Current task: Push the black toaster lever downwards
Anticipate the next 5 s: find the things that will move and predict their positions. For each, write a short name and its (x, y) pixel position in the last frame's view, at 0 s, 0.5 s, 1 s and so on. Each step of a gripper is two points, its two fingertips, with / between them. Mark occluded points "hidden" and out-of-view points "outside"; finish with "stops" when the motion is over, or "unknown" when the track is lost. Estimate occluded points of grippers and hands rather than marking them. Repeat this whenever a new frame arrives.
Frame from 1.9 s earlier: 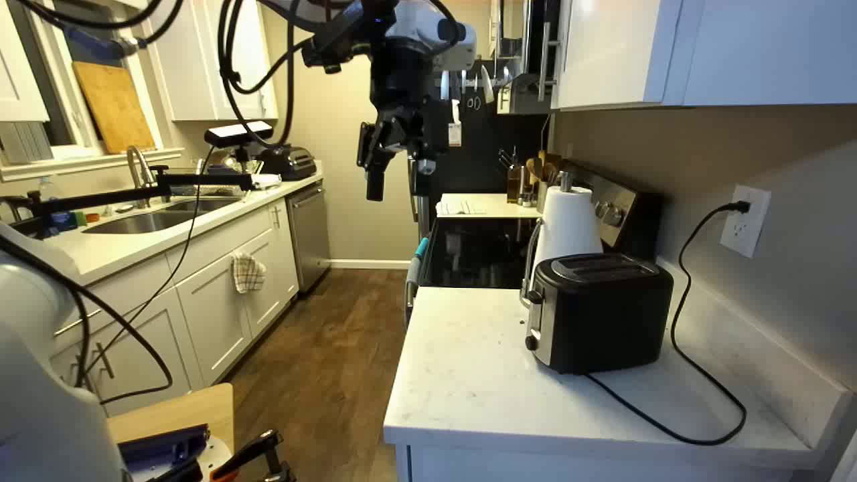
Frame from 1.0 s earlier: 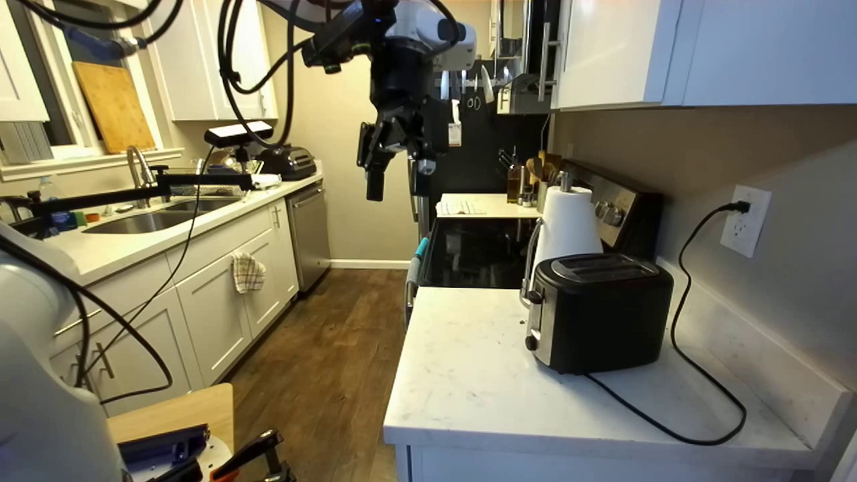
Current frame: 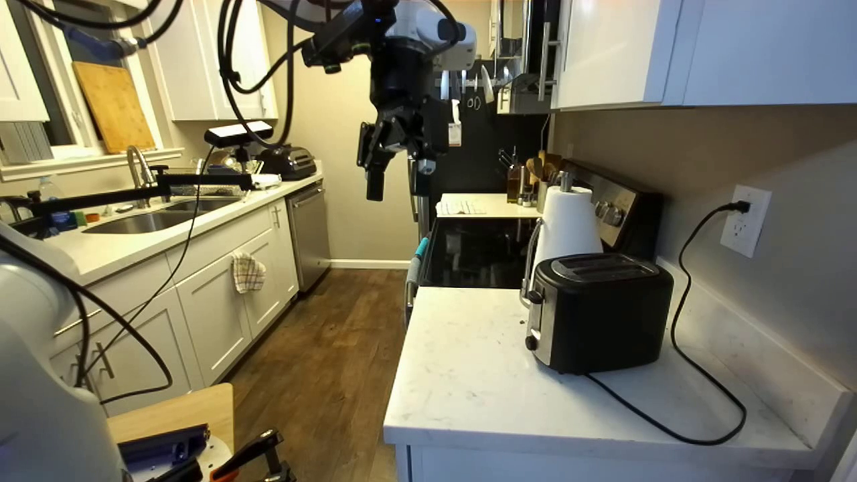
gripper: (419, 196)/(378, 201) (419, 196)/(378, 201) (419, 196)/(378, 201) (441, 188)/(402, 192) (461, 190)/(438, 189) (501, 218)/(497, 217) (515, 245)/(514, 245) (508, 262)/(508, 262) (506, 277)/(505, 277) (516, 278)/(516, 278) (519, 285)/(518, 285)

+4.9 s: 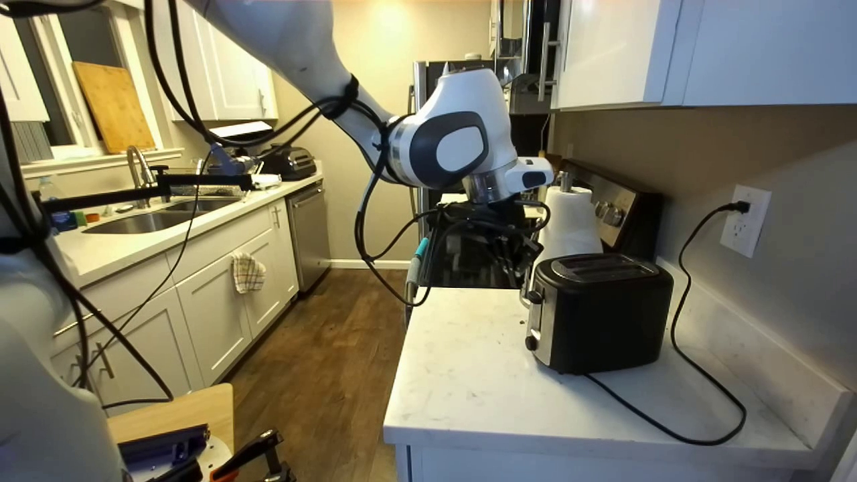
gripper: (519, 285)/(518, 285) (519, 285)/(519, 285) (519, 285)/(519, 285) (519, 285)/(519, 285) (518, 284)/(518, 284) (526, 281)/(525, 281) (535, 294)/(535, 293) (538, 295)/(537, 295) (539, 296)/(539, 296) (538, 300)/(538, 300) (537, 303)/(536, 303)

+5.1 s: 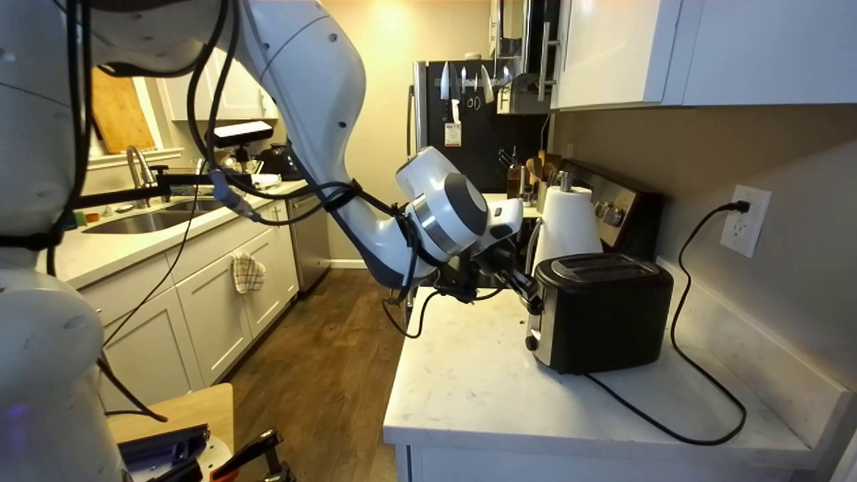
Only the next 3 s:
black toaster lever: (534, 308) (533, 324) (533, 328) (533, 328) (530, 325) stops
gripper: (537, 304)/(536, 304) (534, 322)/(534, 321) (536, 324)/(536, 324) (535, 325)/(535, 325) (537, 323)/(537, 323) (535, 306)/(534, 305) (502, 293)/(502, 293)

